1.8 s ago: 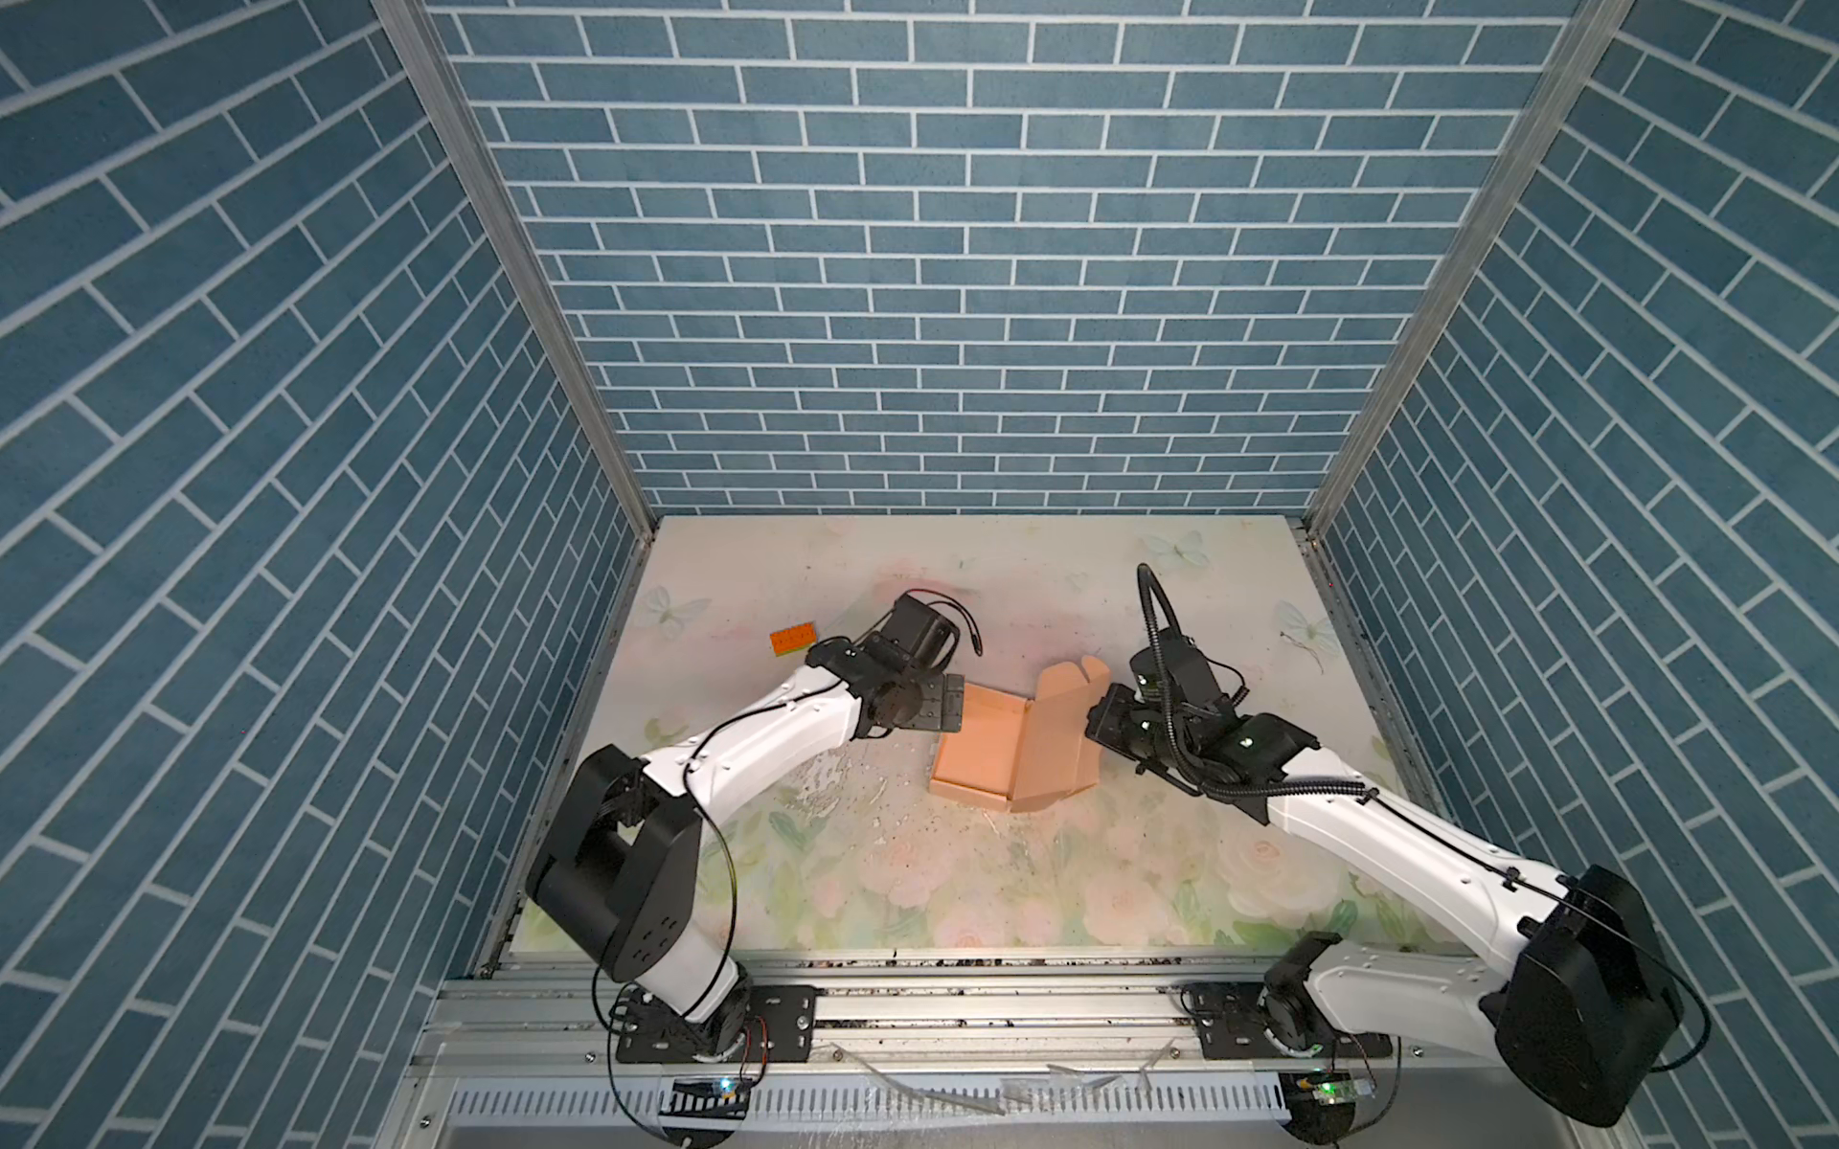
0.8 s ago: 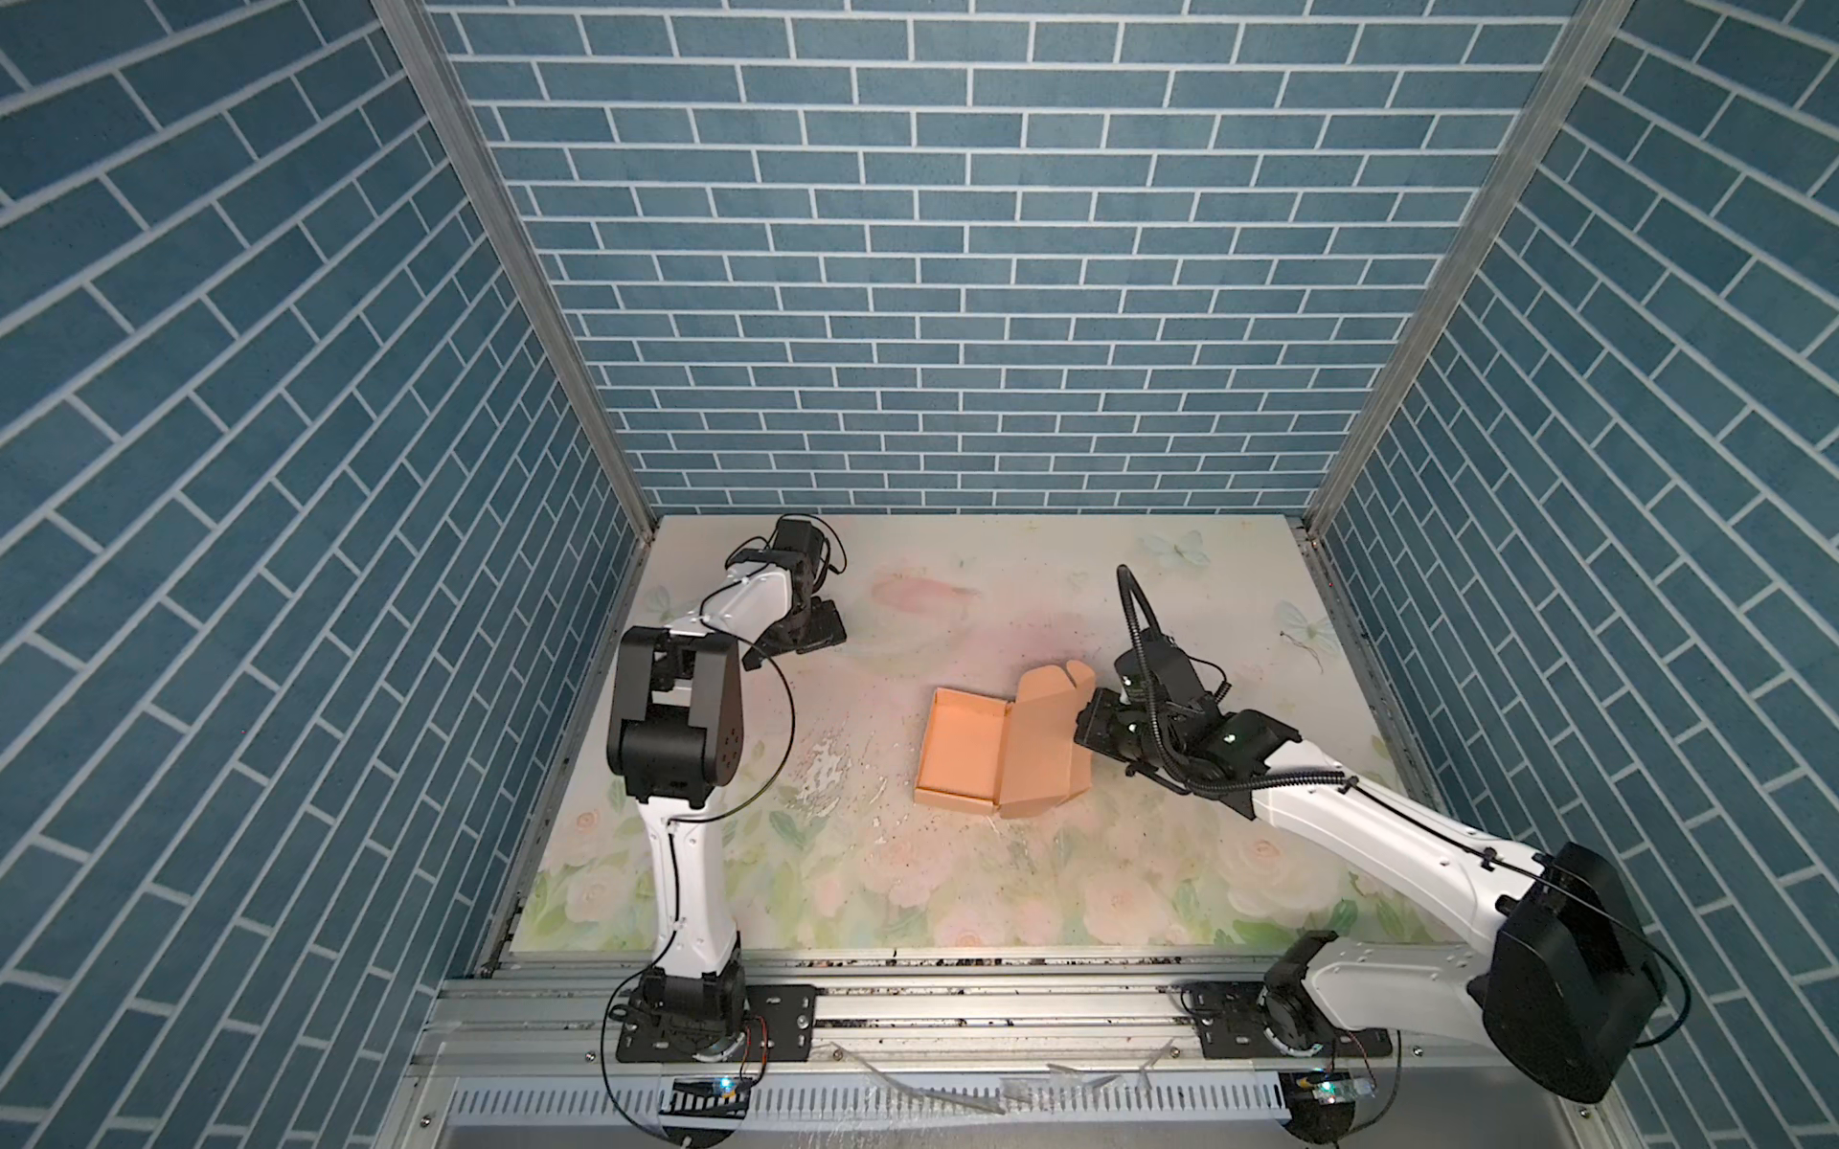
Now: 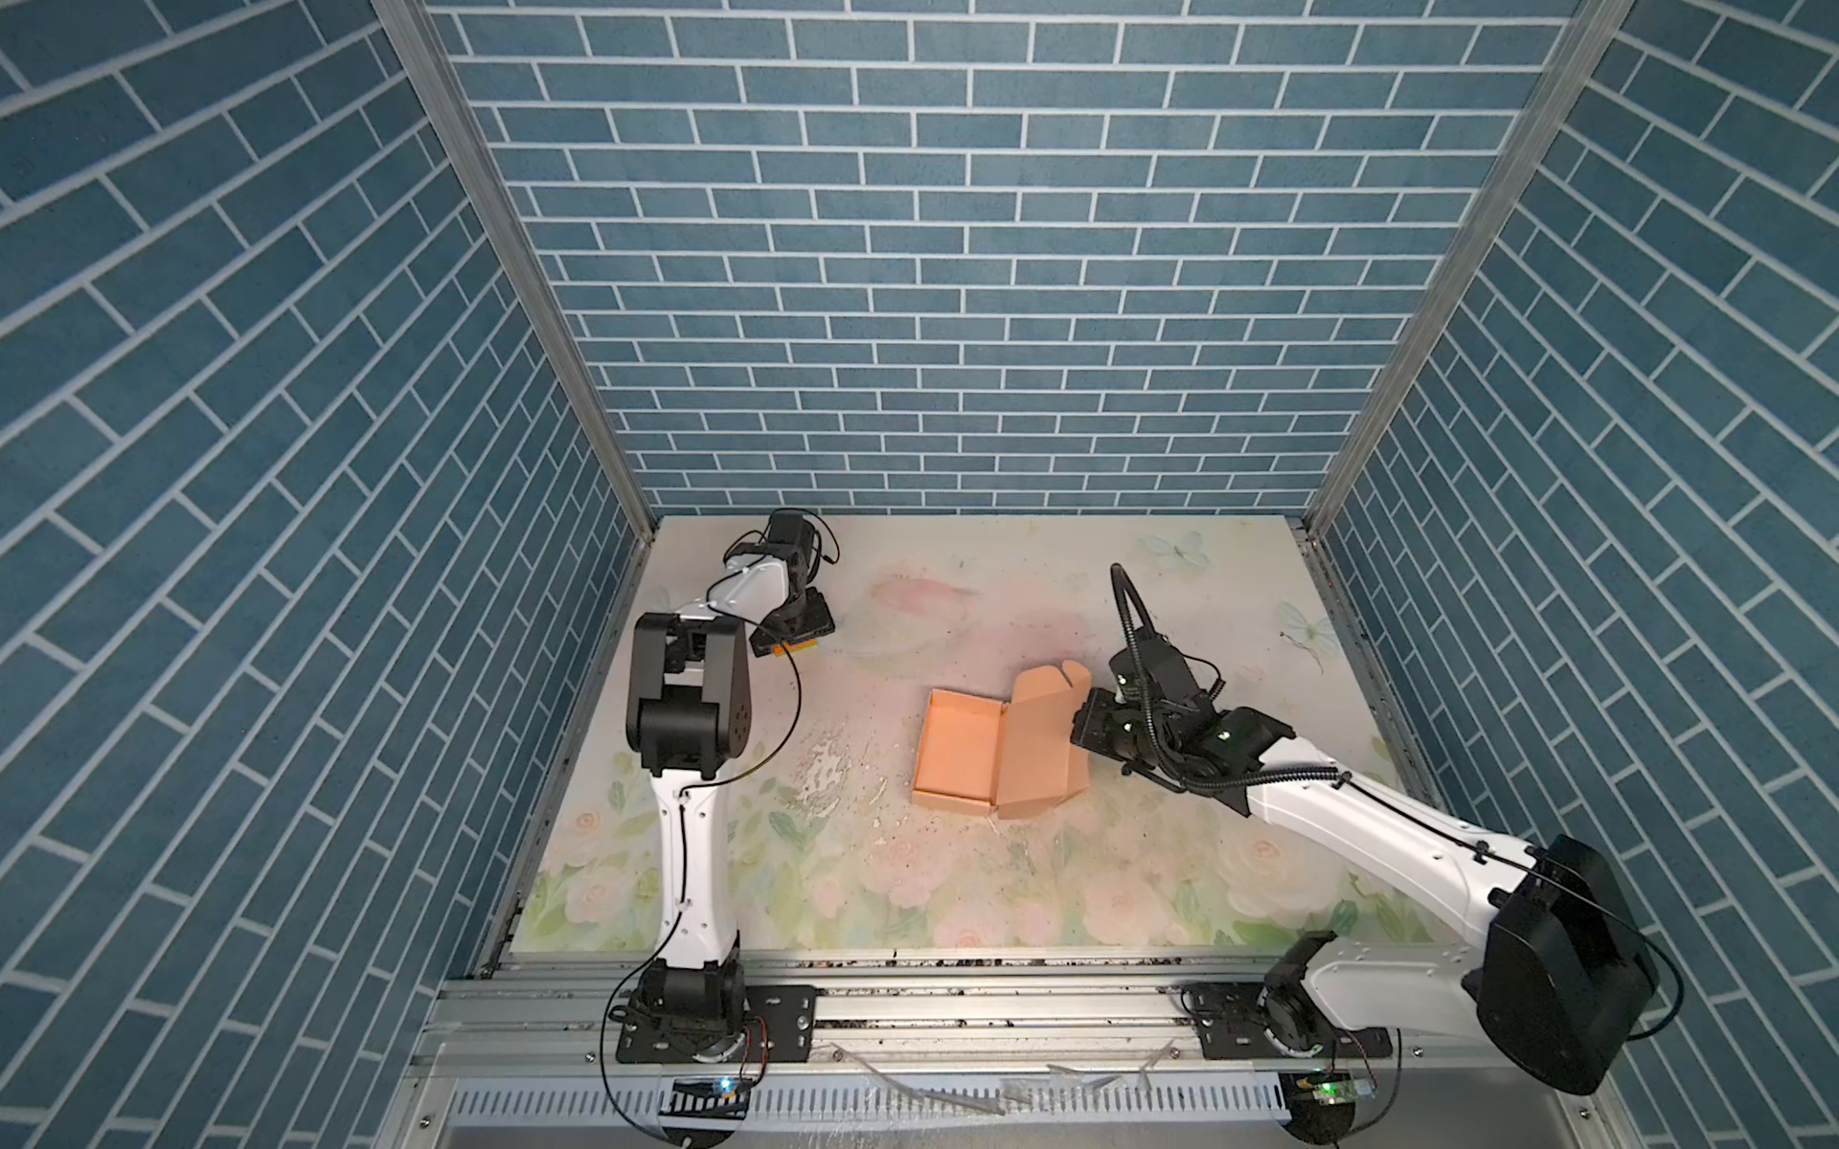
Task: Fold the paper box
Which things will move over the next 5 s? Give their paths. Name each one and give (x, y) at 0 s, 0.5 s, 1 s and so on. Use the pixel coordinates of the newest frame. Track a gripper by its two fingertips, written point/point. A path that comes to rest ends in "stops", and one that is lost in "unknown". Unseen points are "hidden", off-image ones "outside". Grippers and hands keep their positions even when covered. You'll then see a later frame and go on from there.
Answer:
small orange block: (793, 638) (796, 641) hidden hidden (960, 764) (961, 767) (964, 771) (979, 784) (984, 797) stops
robot's left gripper: (770, 648)/(814, 633) (773, 644)/(813, 632) (860, 650)/(906, 651) (921, 731)/(967, 741) (938, 753)/(982, 764) (929, 737)/(993, 751) (933, 701)/(1001, 710) (903, 680)/(956, 694) (932, 702)/(968, 719) (955, 733)/(981, 750) (962, 741)/(971, 748)

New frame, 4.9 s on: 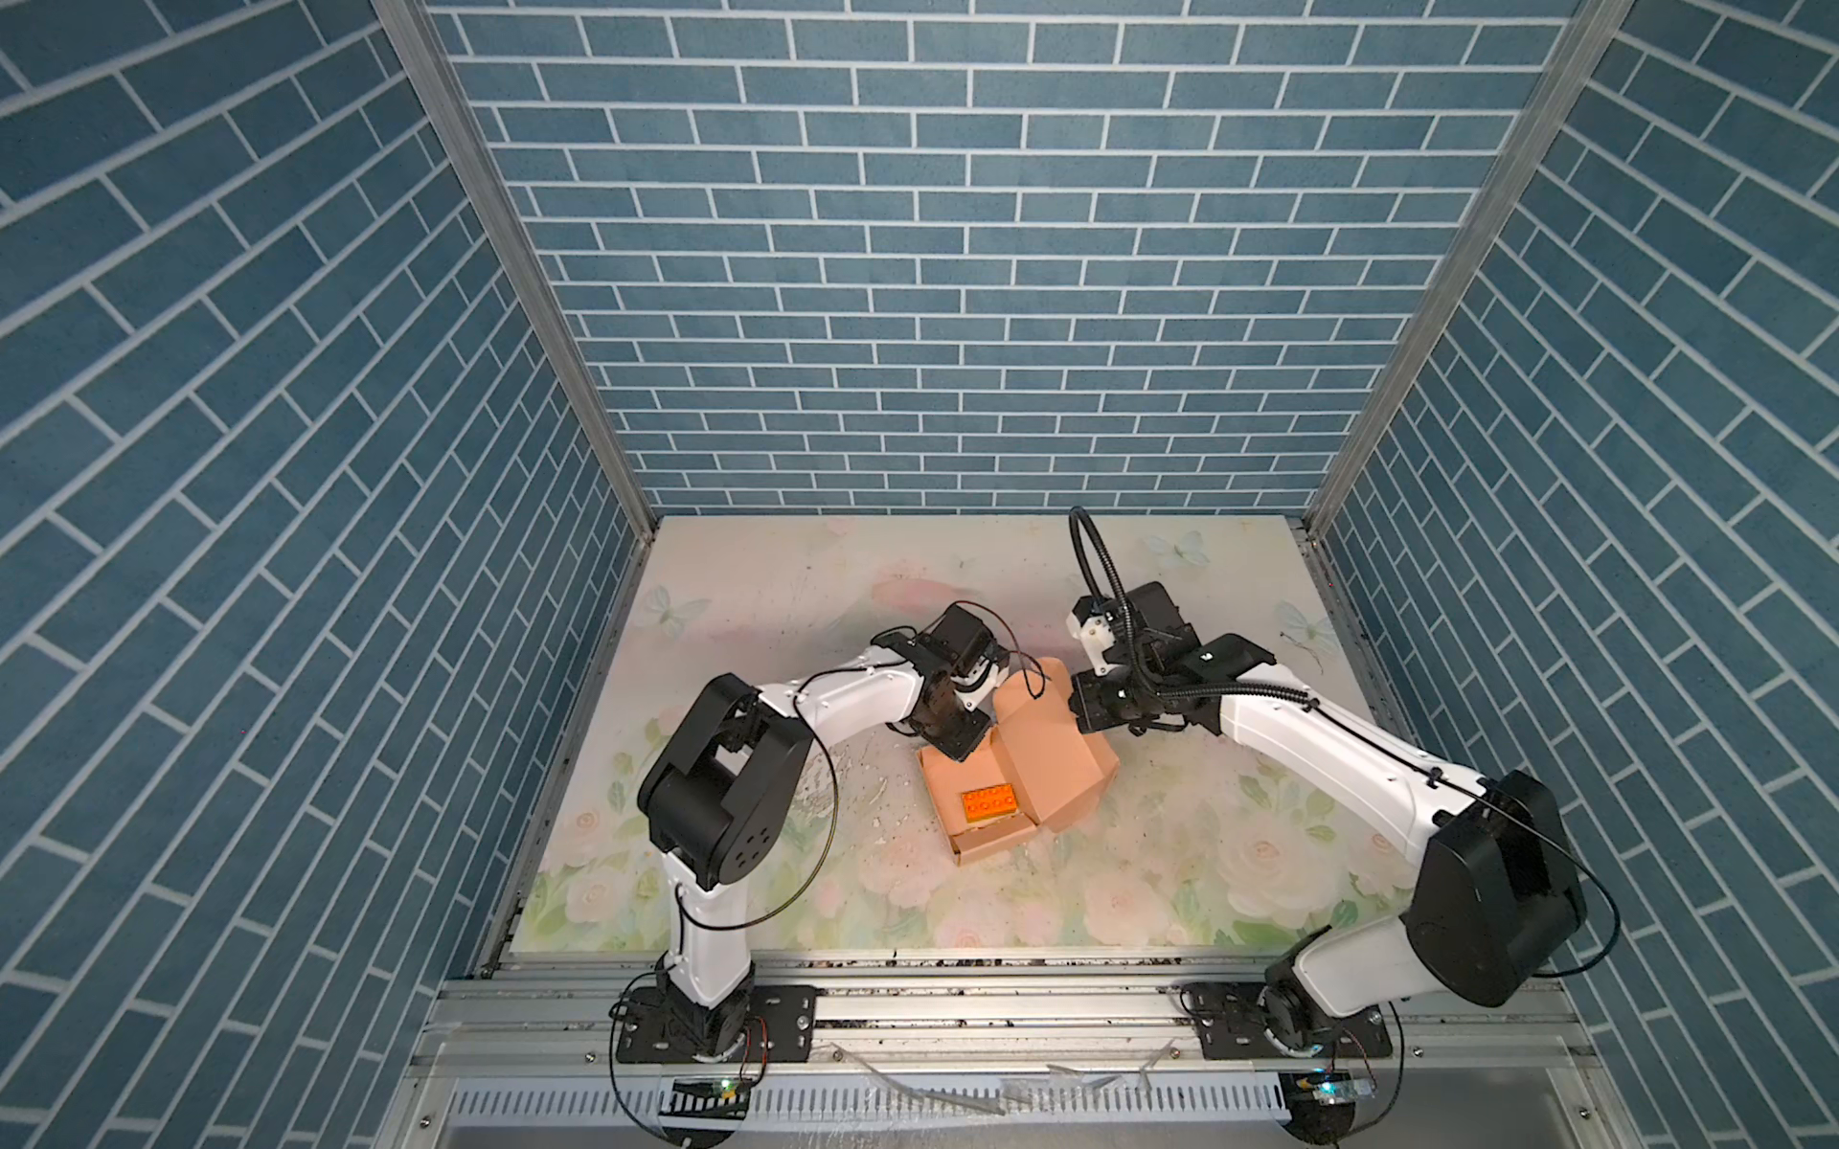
small orange block: (988, 801) (998, 806) (1006, 810) (1009, 808) (1011, 804) (1014, 799) (1014, 799) (1014, 801) (1013, 800) (1013, 785) (1013, 773)
robot's left gripper: (959, 738)/(971, 747) (966, 750)/(973, 756) (971, 747)/(981, 757) (978, 747)/(984, 754) (979, 743)/(983, 747) (982, 740)/(986, 745) (986, 741)/(993, 750) (985, 740)/(1000, 757) (969, 734)/(998, 764) (940, 715)/(982, 741) (951, 666)/(998, 690)
robot's right gripper: (1073, 704)/(1074, 704) (1073, 705)/(1074, 705) (1071, 703)/(1072, 703) (1073, 705)/(1074, 704) (1075, 701)/(1076, 701) (1078, 699)/(1079, 699) (1080, 700)/(1081, 699) (1081, 701)/(1082, 701) (1075, 700)/(1076, 699) (1070, 685)/(1071, 685) (1049, 672)/(1050, 672)

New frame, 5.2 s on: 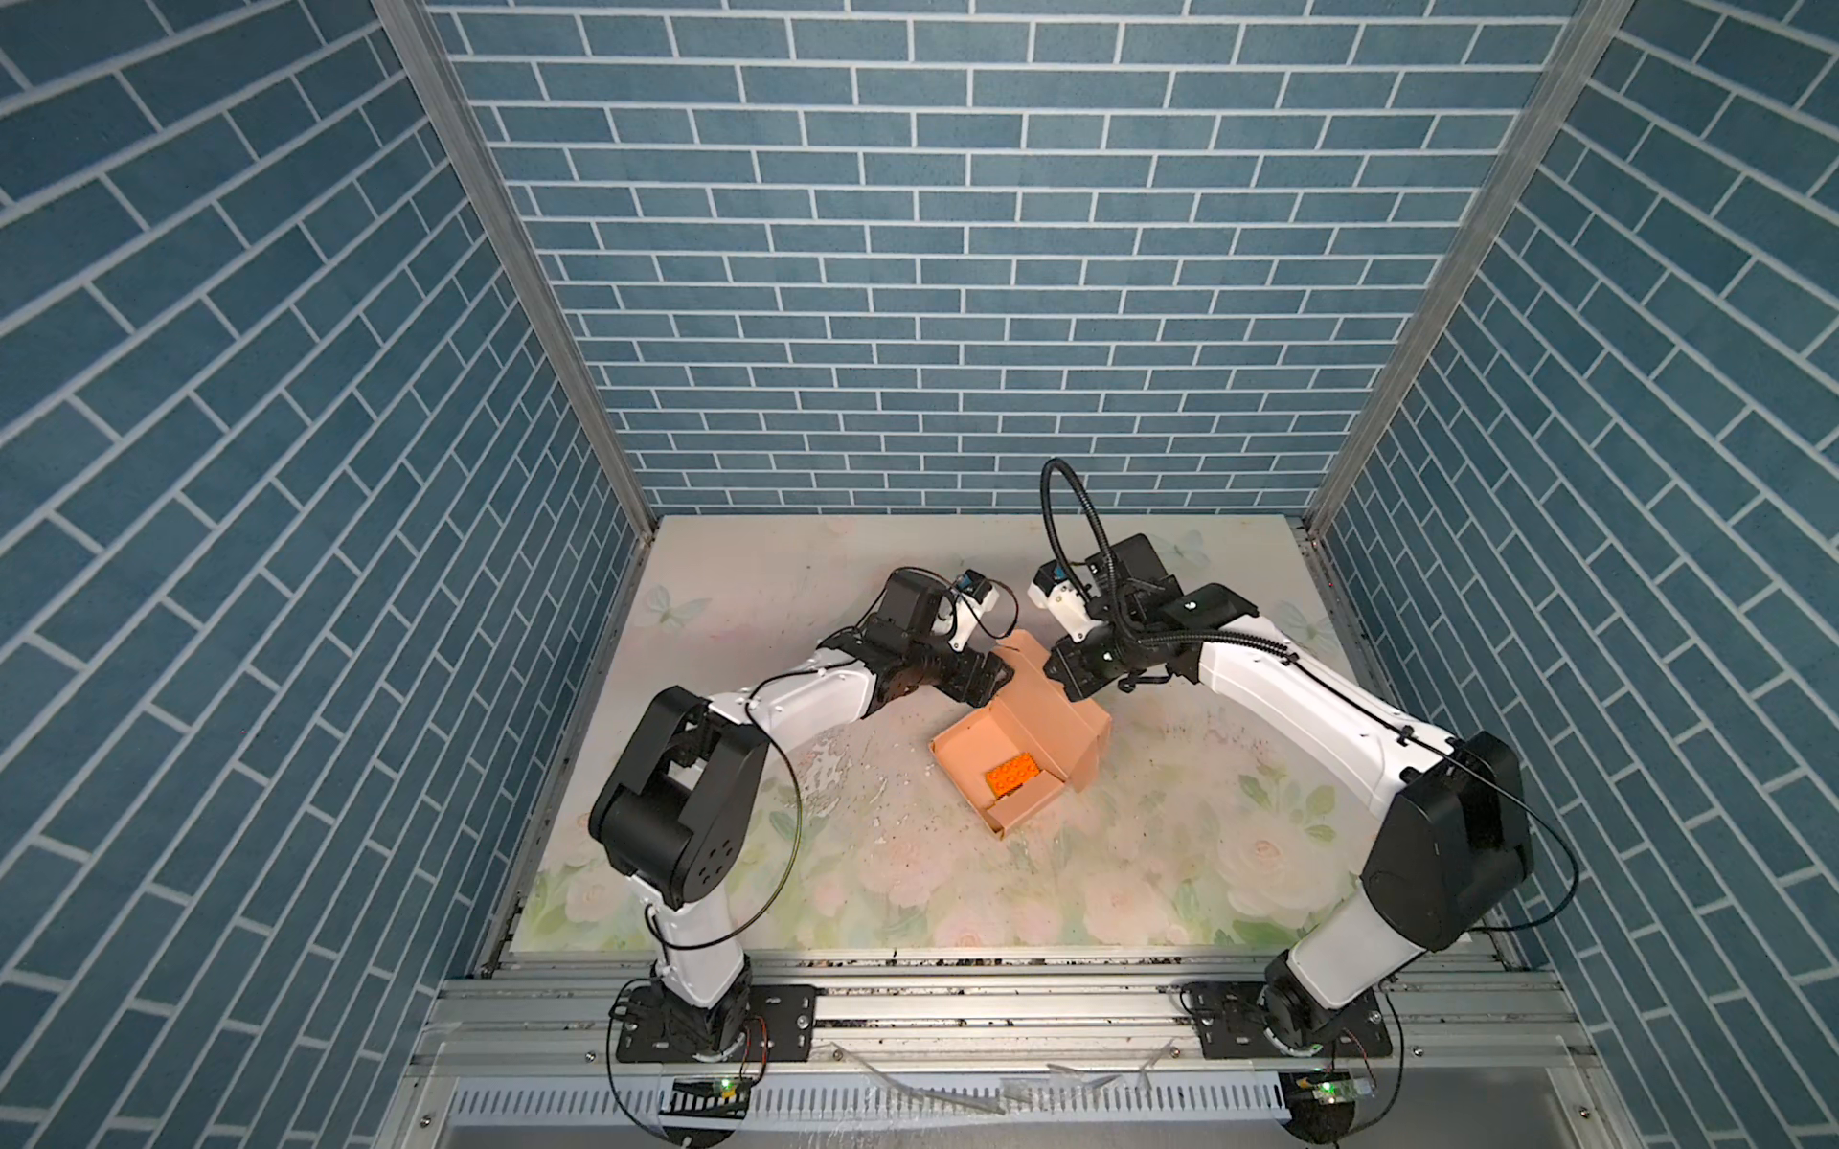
small orange block: (1011, 773) (1011, 773) (1011, 773) (1011, 772) (1017, 760) (1037, 746) stops
robot's left gripper: (968, 649)/(1011, 674) (989, 655)/(1011, 670) (994, 661)/(1008, 671) (1003, 669)/(1007, 672) (1000, 661)/(1000, 662) (967, 667)/(968, 667) stops
robot's right gripper: (1047, 673)/(1048, 672) (1048, 670)/(1049, 669) (1049, 668)/(1050, 668) (1050, 668)/(1051, 667) (1044, 658)/(1049, 655) (1076, 640)/(1097, 632) (1107, 668)/(1129, 663) (1085, 672)/(1104, 667) (1092, 682)/(1105, 680) (1108, 712)/(1124, 716) (1076, 740)/(1095, 746)

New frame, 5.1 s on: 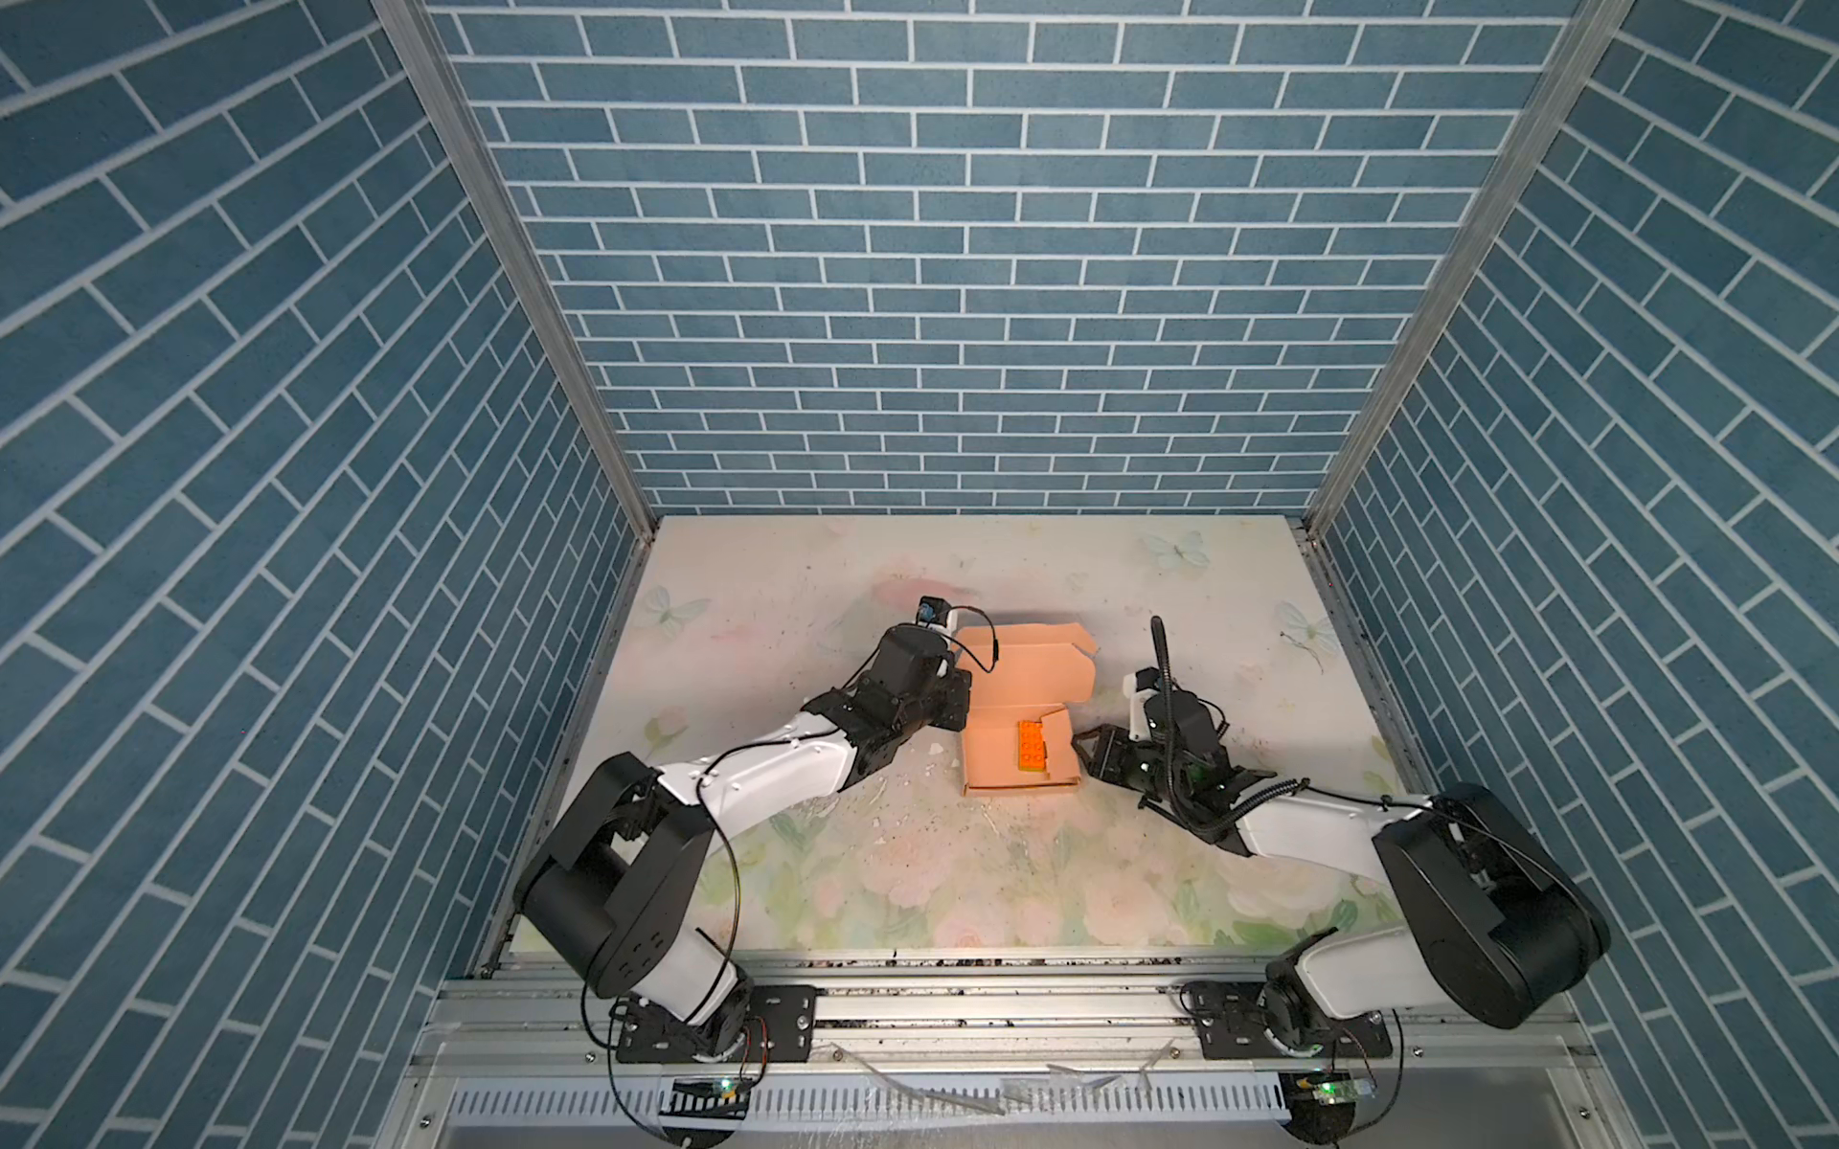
robot's right gripper: (1073, 741)/(1092, 747) (1061, 734)/(1078, 738) (1056, 734)/(1070, 735) (1070, 741)/(1072, 741) (1075, 738)/(1077, 738) (1074, 732)/(1077, 732) (1074, 733)/(1076, 732) (1068, 726)/(1094, 721) (1090, 719)/(1117, 716) (1074, 759)/(1097, 756) (1074, 763)/(1093, 759)

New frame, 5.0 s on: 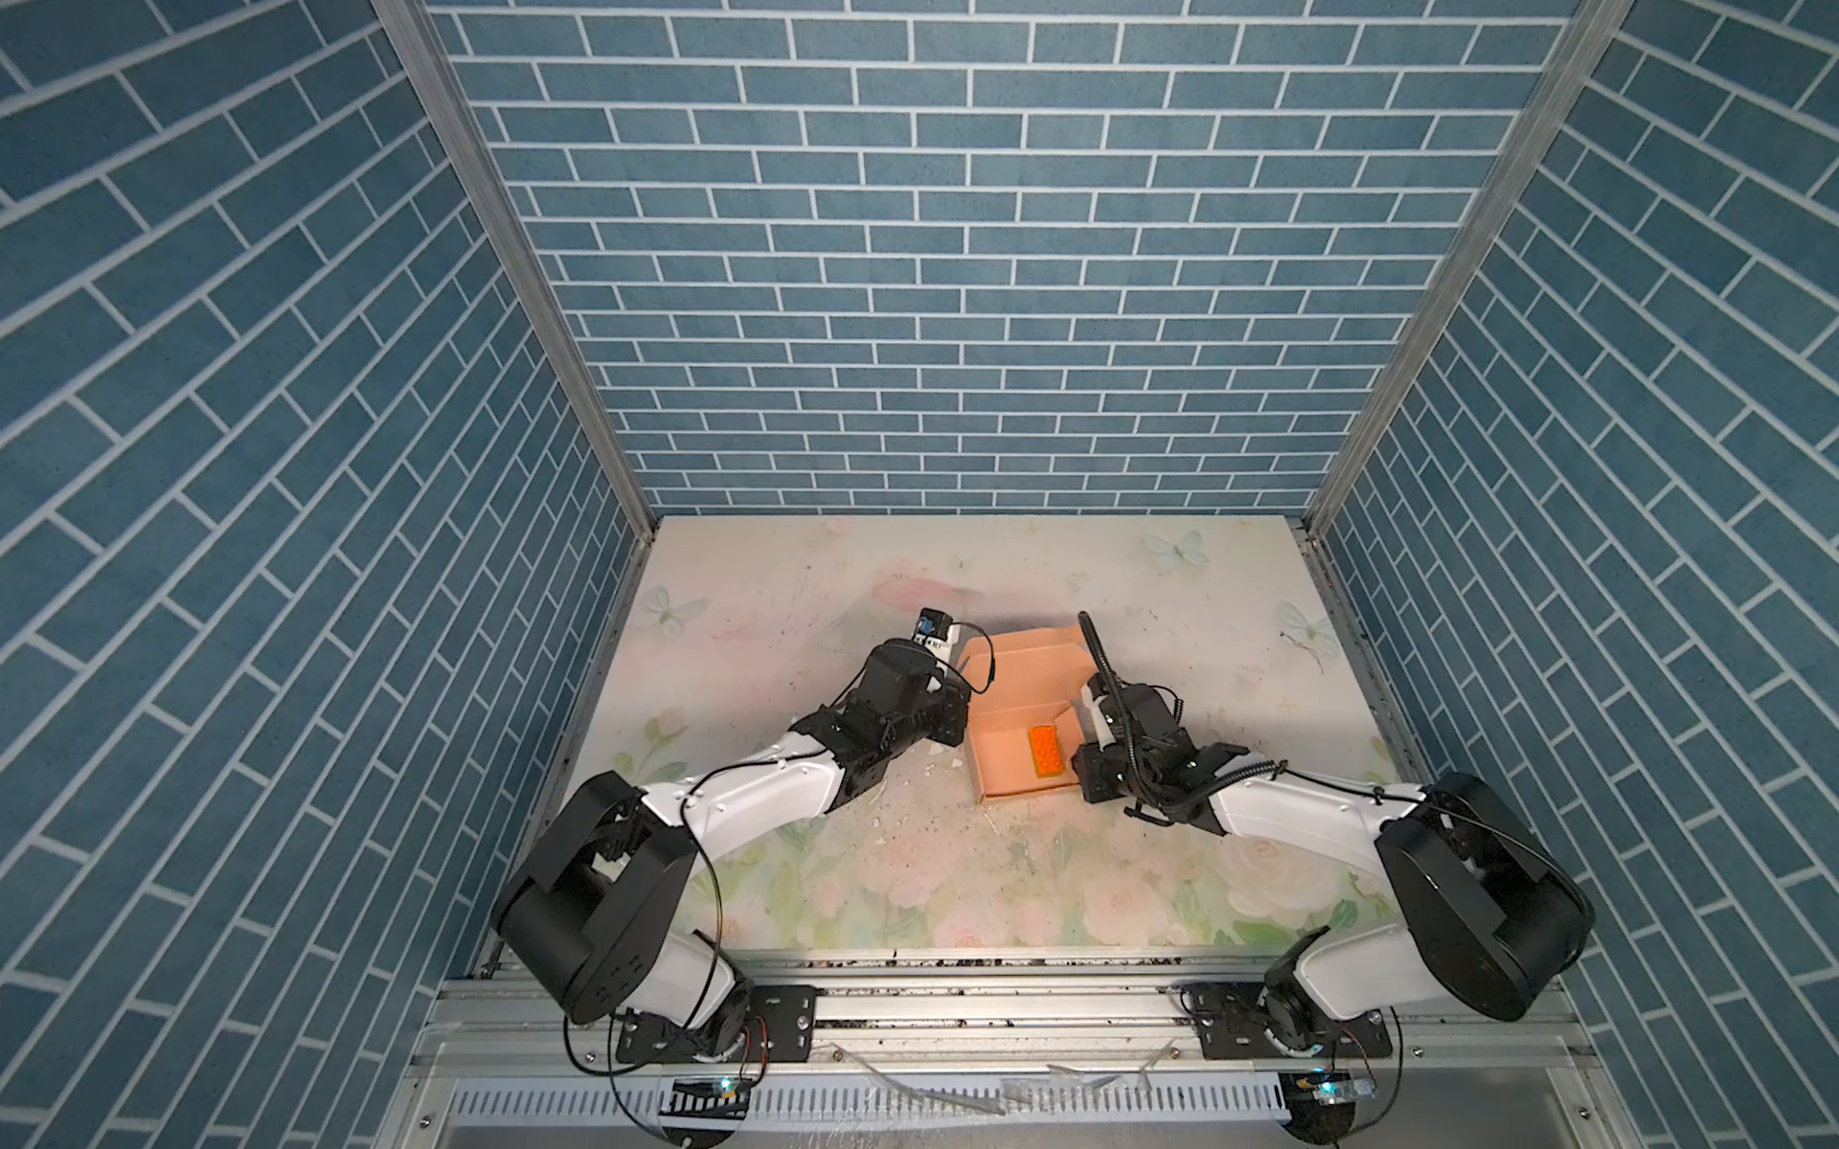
robot's right gripper: (1074, 763)/(1093, 759) (1086, 755)/(1088, 754) (1095, 753)/(1097, 753) (1088, 746)/(1090, 745) (1074, 740)/(1077, 739) (1061, 751)/(1086, 743) (1103, 728)/(1131, 725) (1103, 698)/(1132, 694) (1084, 674)/(1104, 667) (1091, 673)/(1096, 671) (1089, 662)/(1090, 662)

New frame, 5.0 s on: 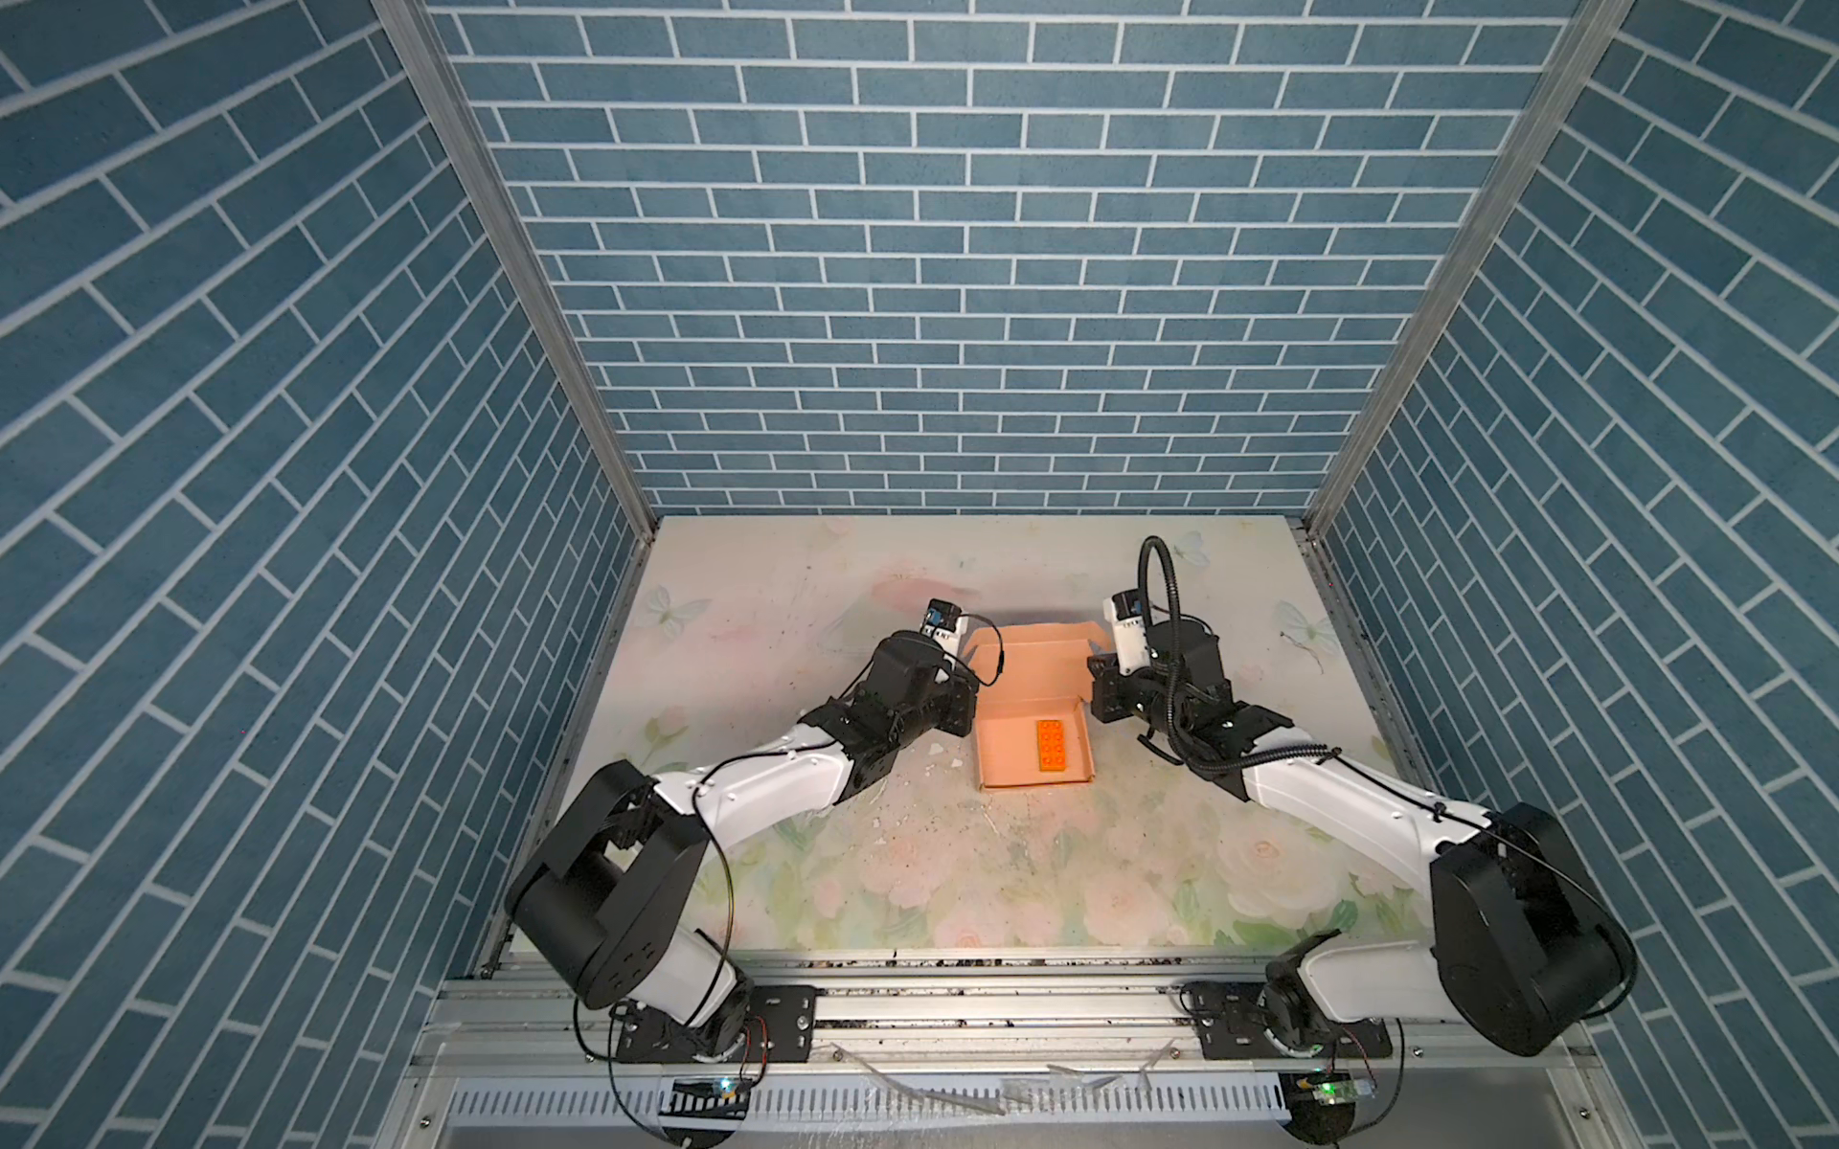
salmon paper box: (1034, 701) (1034, 681) (1030, 675) (1026, 672) (1017, 688) (1012, 703) (1008, 712) (1004, 711) (996, 705) stops
small orange block: (1052, 744) (1049, 730) (1043, 719) (1035, 715) (1028, 726) (1027, 733) (1028, 738) (1021, 735) (1009, 734) (998, 727) (994, 727)
robot's left gripper: (971, 675)/(972, 675) (974, 651)/(975, 651) (971, 637)/(972, 637) (972, 640)/(973, 640) (965, 658)/(966, 658) (955, 683)/(963, 685) (941, 692)/(954, 696) (888, 709)/(899, 709) (908, 689)/(919, 689) (904, 658)/(913, 657) (928, 650)/(937, 651)
robot's right gripper: (1089, 662)/(1090, 662) (1090, 645)/(1091, 645) (1084, 641)/(1085, 641) (1079, 644)/(1080, 644) (1070, 669)/(1071, 669) (1068, 682)/(1069, 682) (1067, 686)/(1068, 686) (1063, 687)/(1064, 687) stops

